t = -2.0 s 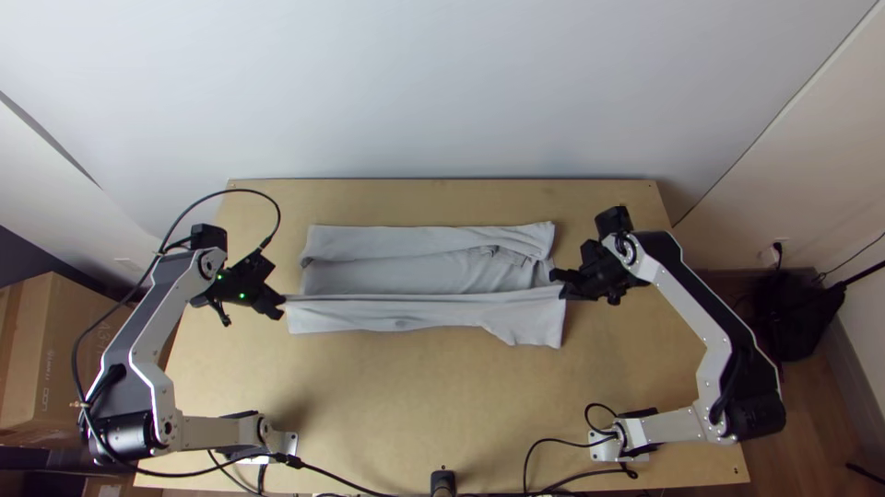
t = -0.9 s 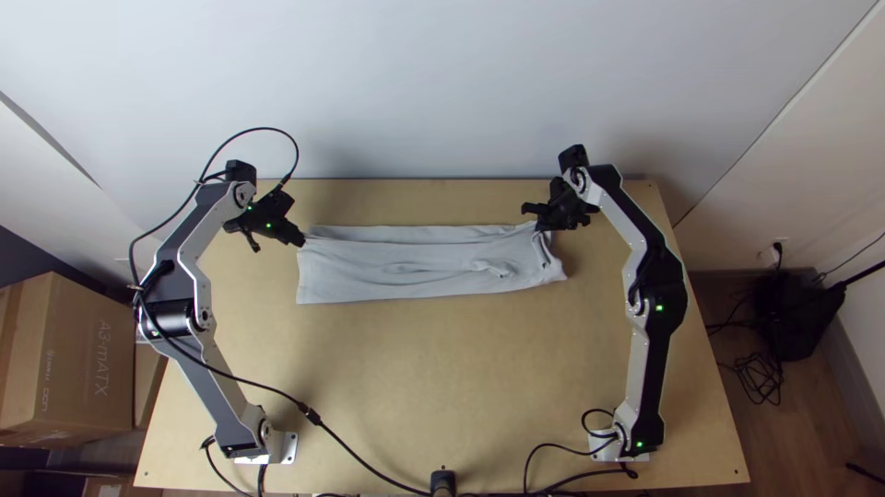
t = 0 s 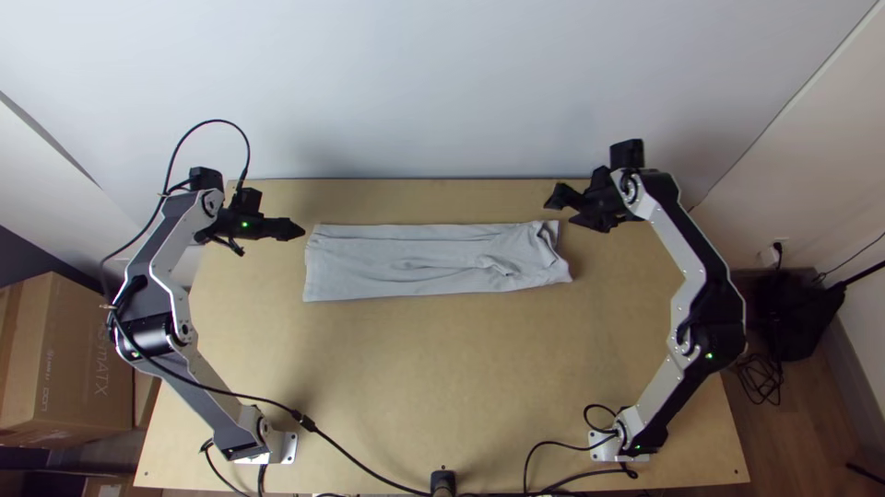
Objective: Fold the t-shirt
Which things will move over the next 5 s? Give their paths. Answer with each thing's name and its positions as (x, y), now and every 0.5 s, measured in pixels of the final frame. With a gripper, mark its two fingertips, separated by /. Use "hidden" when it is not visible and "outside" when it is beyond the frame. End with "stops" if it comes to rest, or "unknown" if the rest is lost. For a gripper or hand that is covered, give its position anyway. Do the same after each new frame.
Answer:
light grey t-shirt: (433, 260) (433, 260) (426, 260) (420, 261) (370, 265) (296, 270) (301, 266) (325, 262) (343, 260) (354, 260) (354, 260)
robot's left gripper: (285, 230)/(309, 232) (301, 263)/(318, 259) (308, 256)/(324, 251) (348, 253)/(369, 250) (255, 264)/(282, 259) (169, 265)/(208, 268) (208, 222)/(248, 241) (270, 203)/(307, 226) (328, 212)/(359, 237) (399, 209)/(427, 236) (308, 153)/(357, 170)
robot's right gripper: (543, 203)/(571, 219) (555, 186)/(573, 212) (553, 195)/(571, 221) (551, 203)/(569, 228) (556, 213)/(575, 237) (554, 224)/(573, 247) (560, 238)/(580, 259) (570, 251)/(589, 271) (569, 271)/(589, 289) (559, 306)/(581, 321) (504, 275)/(531, 284)

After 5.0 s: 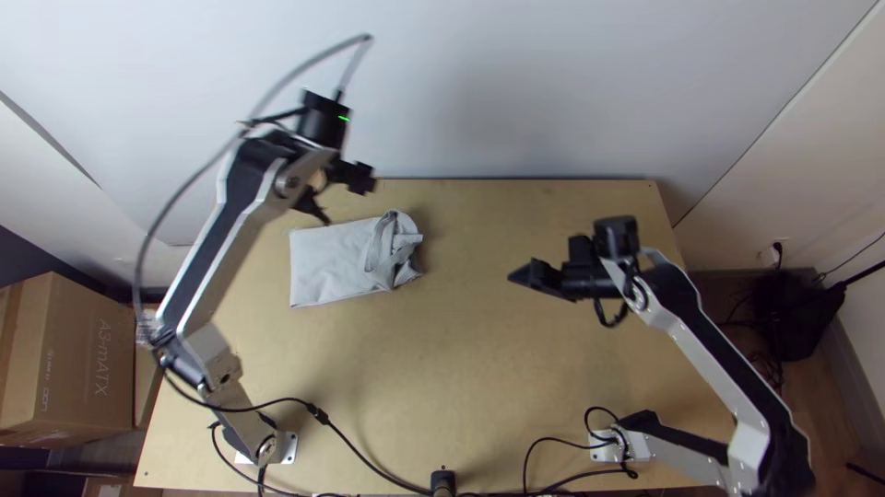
light grey t-shirt: (354, 260) (354, 260) (354, 260) (355, 260) (406, 252) (520, 236) (588, 232) (597, 235) stops
robot's left gripper: (308, 153)/(357, 170) (198, 165)/(257, 170) (157, 176)/(219, 176) (139, 184)/(203, 181) (131, 187)/(194, 182) (140, 186)/(201, 181) (149, 180)/(210, 177) (151, 183)/(210, 178) (153, 187)/(209, 180) (153, 185)/(208, 179) (144, 187)/(198, 179)
robot's right gripper: (504, 275)/(531, 284) (421, 248)/(452, 252) (404, 251)/(433, 256) (391, 254)/(419, 258) (424, 249)/(450, 256) (566, 221)/(584, 243) (640, 245)/(654, 273) (641, 216)/(675, 235) (610, 240)/(650, 248) (596, 233)/(634, 240) (598, 238)/(634, 245)

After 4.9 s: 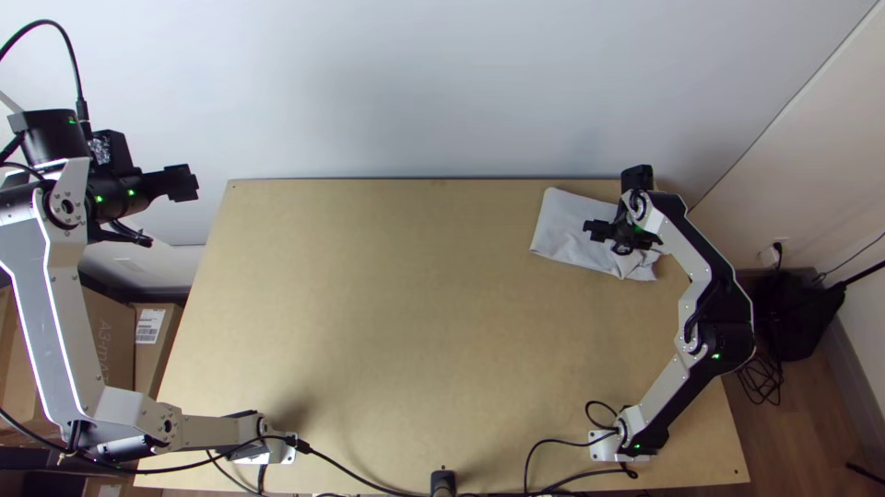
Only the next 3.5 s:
robot's left gripper: (145, 187)/(199, 179) (141, 183)/(195, 176) (136, 183)/(191, 176) (143, 185)/(197, 178) (157, 208)/(214, 203) (110, 287)/(177, 278) (198, 299)/(246, 291) (225, 302)/(270, 300)
robot's right gripper: (596, 237)/(633, 244) (613, 248)/(650, 254) (653, 254)/(693, 263) (692, 242)/(733, 256) (704, 153)/(761, 168) (739, 259)/(816, 262) (630, 289)/(674, 296) (619, 296)/(659, 304)

